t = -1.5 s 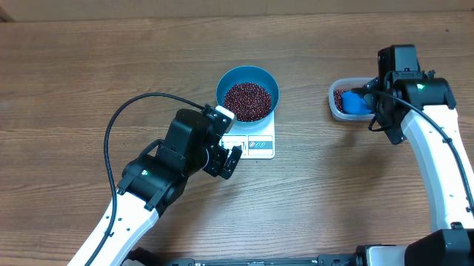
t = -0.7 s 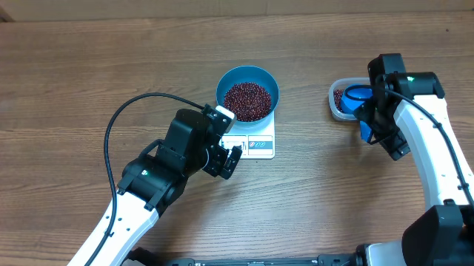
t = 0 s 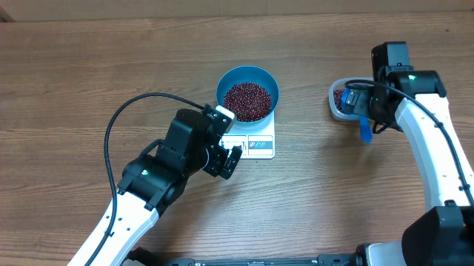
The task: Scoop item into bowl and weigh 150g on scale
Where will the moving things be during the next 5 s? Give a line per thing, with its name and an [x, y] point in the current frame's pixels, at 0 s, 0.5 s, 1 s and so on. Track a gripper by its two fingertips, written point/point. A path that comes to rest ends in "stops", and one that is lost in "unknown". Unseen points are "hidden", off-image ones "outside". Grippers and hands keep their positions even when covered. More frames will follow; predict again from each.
robot's left gripper: [205, 129]/[239, 149] [205, 129]/[239, 149] [205, 129]/[239, 149] [205, 129]/[239, 149] [205, 130]/[239, 150] [197, 149]/[230, 169] [197, 151]/[230, 170] [198, 140]/[232, 157] [196, 118]/[232, 133] [207, 103]/[242, 116] [209, 107]/[242, 120]
robot's right gripper: [353, 108]/[392, 120] [356, 100]/[400, 108] [354, 97]/[398, 105] stops

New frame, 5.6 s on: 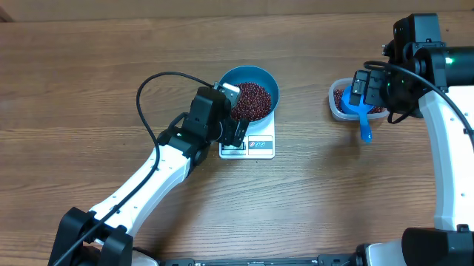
robot's left gripper: [211, 111]/[243, 124] [205, 139]/[237, 153] [203, 149]/[235, 163] [206, 154]/[237, 168] [207, 149]/[239, 164] [194, 131]/[229, 147] [157, 127]/[198, 140] [112, 130]/[161, 136] [115, 143]/[164, 147] [133, 151]/[174, 158] [132, 153]/[172, 158]

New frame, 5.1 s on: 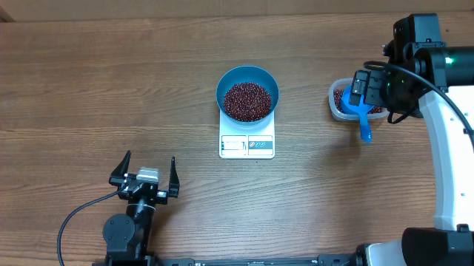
robot's right gripper: [354, 97]/[398, 105] [354, 97]/[398, 105] [354, 97]/[398, 105] [354, 97]/[398, 105] [352, 68]/[395, 76] [338, 59]/[378, 63] [342, 129]/[380, 126] [347, 135]/[385, 135] [340, 146]/[376, 146] [340, 149]/[380, 145] [337, 151]/[378, 144]

